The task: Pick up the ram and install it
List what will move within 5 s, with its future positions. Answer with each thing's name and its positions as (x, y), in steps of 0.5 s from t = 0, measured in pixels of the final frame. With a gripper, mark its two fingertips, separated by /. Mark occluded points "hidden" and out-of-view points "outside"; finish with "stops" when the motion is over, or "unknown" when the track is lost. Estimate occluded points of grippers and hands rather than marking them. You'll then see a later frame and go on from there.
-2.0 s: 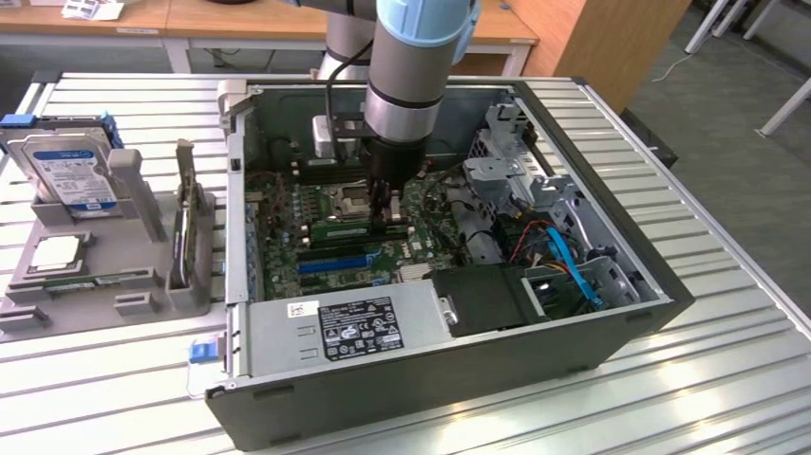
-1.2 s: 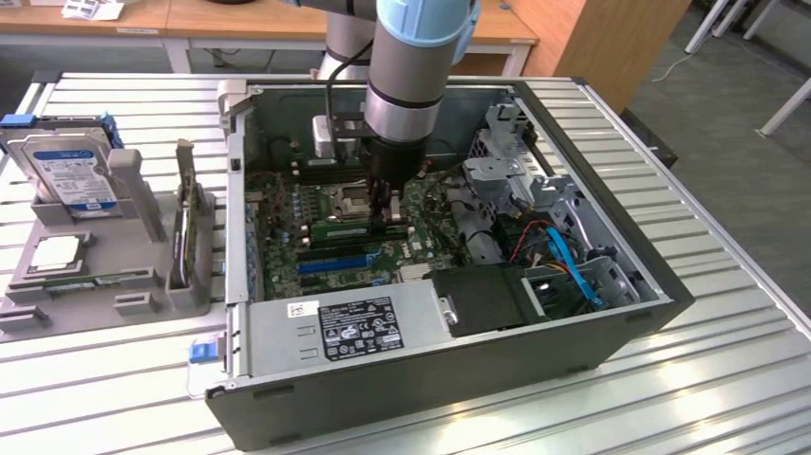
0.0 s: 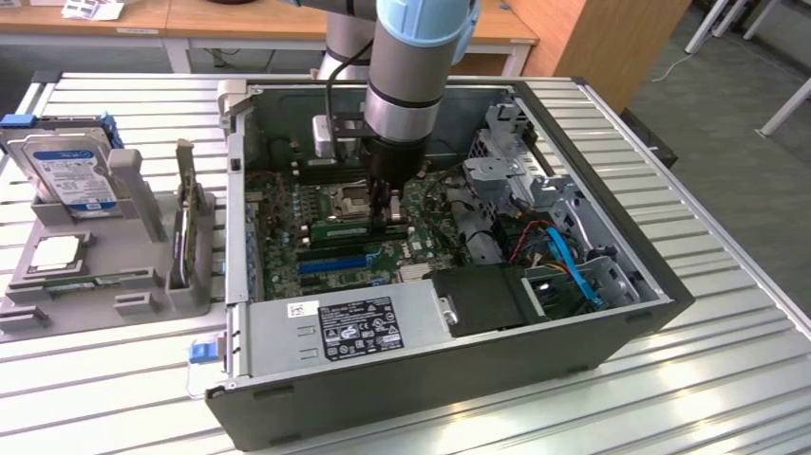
gripper: (375, 228)/(376, 230) (375, 229)/(376, 231) (375, 229)/(375, 231) (375, 229)/(375, 231) (375, 227)/(376, 233) (375, 227)/(376, 234) (375, 220)/(377, 226) (377, 209)/(378, 216) (378, 197)/(380, 204) (379, 192)/(381, 197) (380, 194)/(380, 195)

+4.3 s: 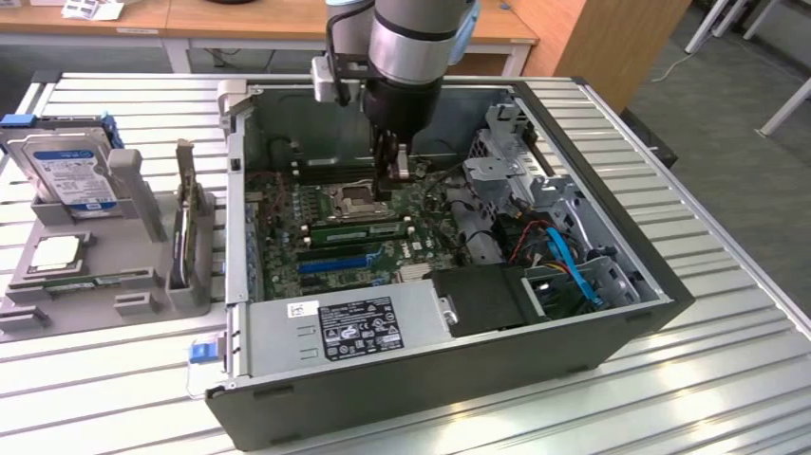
gripper: (379, 192)/(381, 198) (380, 194)/(380, 195) (380, 194)/(380, 195) (380, 194)/(380, 195) (380, 194)/(380, 194) (393, 192)/(393, 192) (408, 191)/(409, 192) (408, 196)/(408, 197) (407, 201)/(407, 201) (406, 206)/(406, 206) (405, 210)/(405, 211)

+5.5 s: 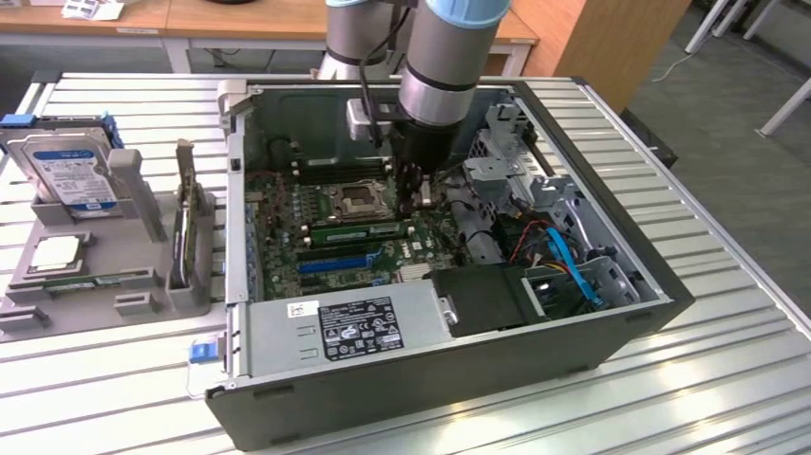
gripper: (400, 215)/(401, 215) (399, 219)/(399, 220) (399, 217)/(399, 218) (391, 213)/(391, 213) (376, 214)/(376, 215) (361, 216)/(361, 216) (346, 218)/(346, 218) (330, 219)/(330, 220) (320, 223)/(320, 224) stops

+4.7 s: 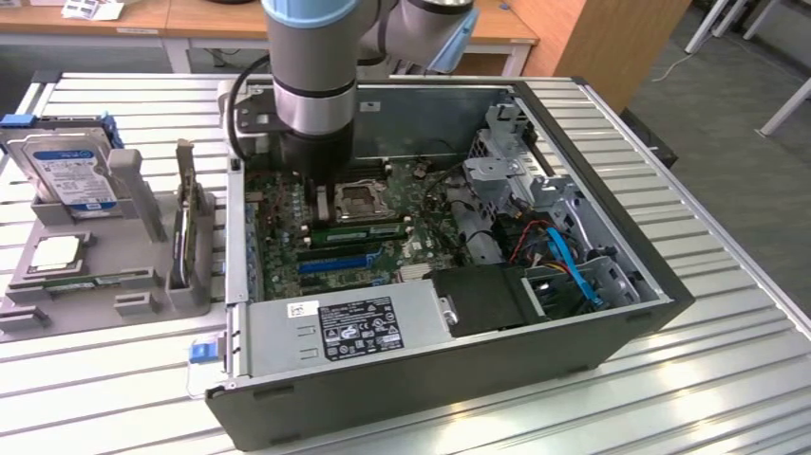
gripper: (320, 226)/(320, 227) (320, 229)/(320, 230) (324, 221)/(324, 221) (340, 219)/(340, 220) (356, 218)/(356, 218) (372, 216)/(372, 216) (376, 204)/(376, 204) (379, 191)/(379, 192) (381, 179)/(381, 179) (384, 164)/(384, 165) (388, 150)/(388, 150)

